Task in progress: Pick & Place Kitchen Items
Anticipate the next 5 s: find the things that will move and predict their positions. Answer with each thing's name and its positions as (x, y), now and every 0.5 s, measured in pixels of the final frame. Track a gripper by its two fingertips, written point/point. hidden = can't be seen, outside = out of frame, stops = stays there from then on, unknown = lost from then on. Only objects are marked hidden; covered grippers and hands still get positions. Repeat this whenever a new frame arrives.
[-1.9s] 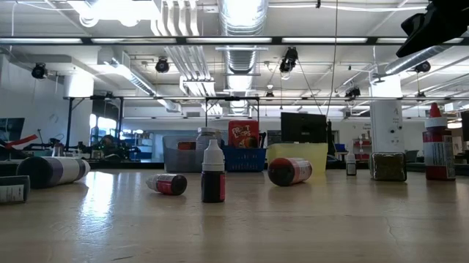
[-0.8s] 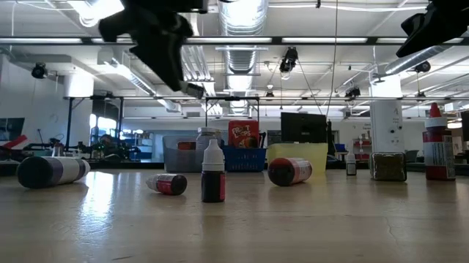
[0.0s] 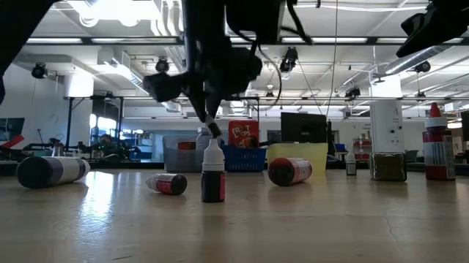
small dark dropper bottle with white cap: (213, 126) (206, 140) (201, 153) (197, 158) (189, 161) (182, 164) stops
robot's left gripper: (208, 113)/(203, 115) (205, 131)/(199, 133) (201, 136)/(195, 137) (196, 144)/(190, 145) (190, 150)/(183, 151) (184, 155)/(176, 156) (191, 149)/(175, 152) (185, 98)/(174, 103) (193, 30)/(193, 26) (149, 52)/(149, 42) (144, 31)/(140, 5)

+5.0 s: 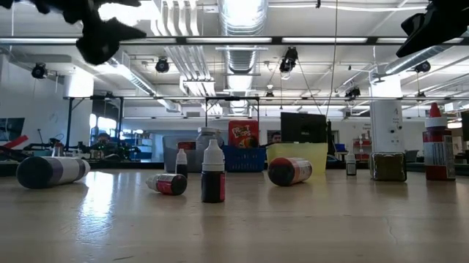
purple squeeze bottle: (54, 172) (54, 172) (54, 172) (54, 172) (54, 172) (51, 172) (50, 172) (54, 168) (90, 146) (165, 102) (228, 70)
robot's left gripper: (144, 31)/(140, 5) (99, 38)/(106, 27) (55, 89)/(68, 89) (38, 110)/(72, 110) (28, 157)/(69, 154) (29, 165)/(67, 167) (49, 173)/(79, 178) (58, 180)/(75, 183) (104, 151)/(118, 151) (211, 79)/(221, 71) (241, 52)/(248, 44)

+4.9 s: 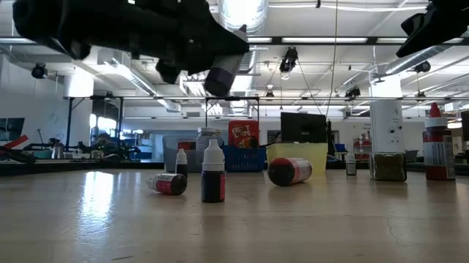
small dark dropper bottle with white cap: (182, 164) (182, 164) (182, 164) (182, 164) (182, 164) (182, 164) (176, 166) (146, 172) (128, 175) stops
purple squeeze bottle: (226, 64) (234, 95) (238, 118) (232, 134) (225, 148) (224, 151) (223, 156) (225, 163) (227, 167) (230, 167) (231, 167)
robot's left gripper: (235, 53)/(243, 44) (248, 81)/(257, 77) (242, 106)/(249, 104) (238, 124)/(244, 124) (229, 148)/(235, 150) (228, 156)/(233, 157) (226, 164)/(231, 167) (229, 163)/(235, 167) (233, 166)/(239, 170) (235, 167)/(240, 172) (228, 158)/(230, 164)

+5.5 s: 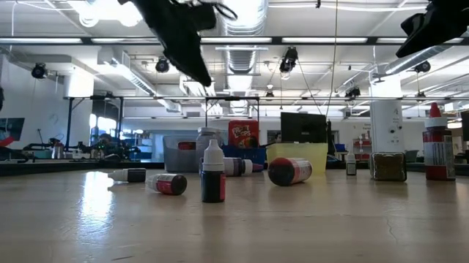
robot's left gripper: (208, 86)/(209, 84) (191, 32)/(191, 23) (181, 18)/(182, 8) stops
robot's right gripper: (399, 57)/(399, 57) (399, 57)/(399, 57) (398, 57)/(398, 57) (394, 57)/(394, 57) (367, 21)/(367, 21) (365, 37)/(365, 37) (368, 55)/(368, 55) (368, 93)/(368, 93) (351, 108)/(351, 109) (356, 126)/(354, 126) (352, 143)/(352, 143)

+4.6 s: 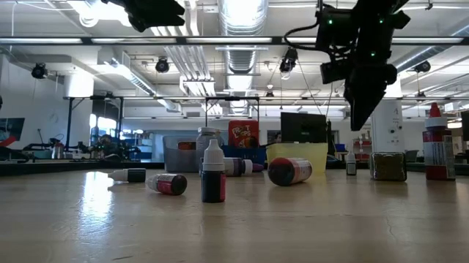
small dropper bottle with white label: (351, 164) (351, 164) (351, 164) (351, 164) (352, 164) (352, 164) (352, 164) (351, 164) (334, 140) (307, 109) (297, 123)
robot's right gripper: (356, 131)/(354, 131) (351, 146)/(352, 146) (349, 151)/(350, 151) (350, 161)/(352, 161) (348, 160)/(350, 160) (350, 160)/(351, 160) (353, 161)/(353, 161) (352, 161)/(352, 161) (343, 146)/(344, 146) (306, 101)/(307, 102) (299, 127)/(299, 127)

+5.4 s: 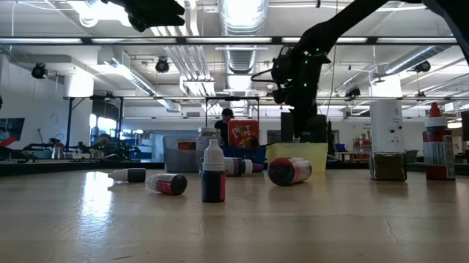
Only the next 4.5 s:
robot's right gripper: (296, 137)/(297, 138) (297, 152)/(297, 152) (298, 154)/(299, 154) (301, 157)/(301, 157) (298, 157)/(299, 157) (297, 143)/(299, 142) (302, 114)/(303, 115) (294, 85)/(294, 86) (284, 57)/(280, 62) (278, 77)/(268, 82)

